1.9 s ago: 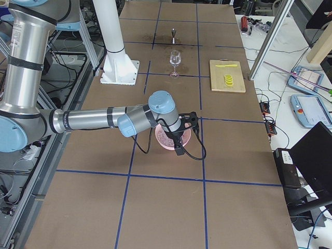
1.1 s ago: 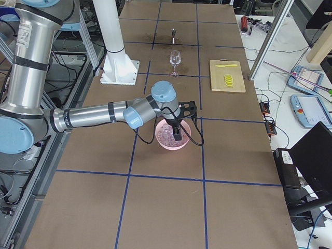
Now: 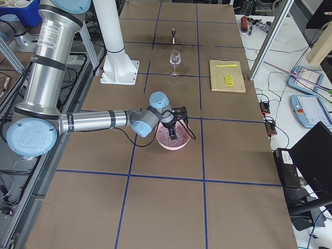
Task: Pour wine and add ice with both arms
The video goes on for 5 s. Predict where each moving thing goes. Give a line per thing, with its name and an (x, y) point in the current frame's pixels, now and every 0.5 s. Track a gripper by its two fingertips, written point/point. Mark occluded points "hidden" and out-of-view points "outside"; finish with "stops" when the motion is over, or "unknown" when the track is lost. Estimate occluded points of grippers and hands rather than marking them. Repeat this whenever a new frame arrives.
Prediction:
clear ice cube: (174, 136) (174, 136) (175, 134) (176, 128) (177, 122) (177, 117) (177, 112) (180, 108) (183, 101) (185, 79) (187, 57)
robot's right gripper: (174, 127)/(176, 138) (172, 129)/(174, 138) (171, 131)/(173, 139) (172, 134)/(173, 139) (173, 127)/(174, 131) (176, 114)/(176, 118) (175, 112)/(176, 116) (176, 111)/(177, 115) (181, 101)/(182, 105) (187, 79)/(188, 82) (185, 57)/(185, 60)

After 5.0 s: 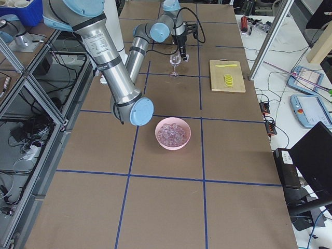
clear ice cube: (187, 57) (182, 49) (179, 46) (177, 46) (176, 48) (176, 52) (175, 61) (175, 61) (175, 61) (175, 61) hidden
robot's right gripper: (185, 57)/(185, 60) (181, 48)/(181, 51) (177, 46)/(177, 48) (176, 47)/(176, 49) (175, 49)/(175, 51) (174, 50)/(174, 52) (174, 49)/(174, 52) (174, 48)/(174, 52) (175, 45)/(175, 52) (184, 55)/(186, 63) (190, 81)/(196, 90)

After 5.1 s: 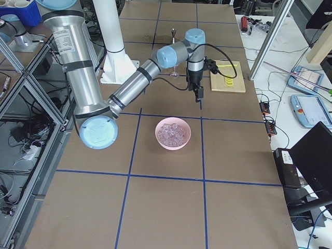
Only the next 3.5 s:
robot's right gripper: (191, 92)/(197, 103) (182, 138)/(188, 154) (170, 160)/(172, 178) (169, 161)/(171, 180) (170, 160)/(172, 179) (174, 160)/(176, 178) stops

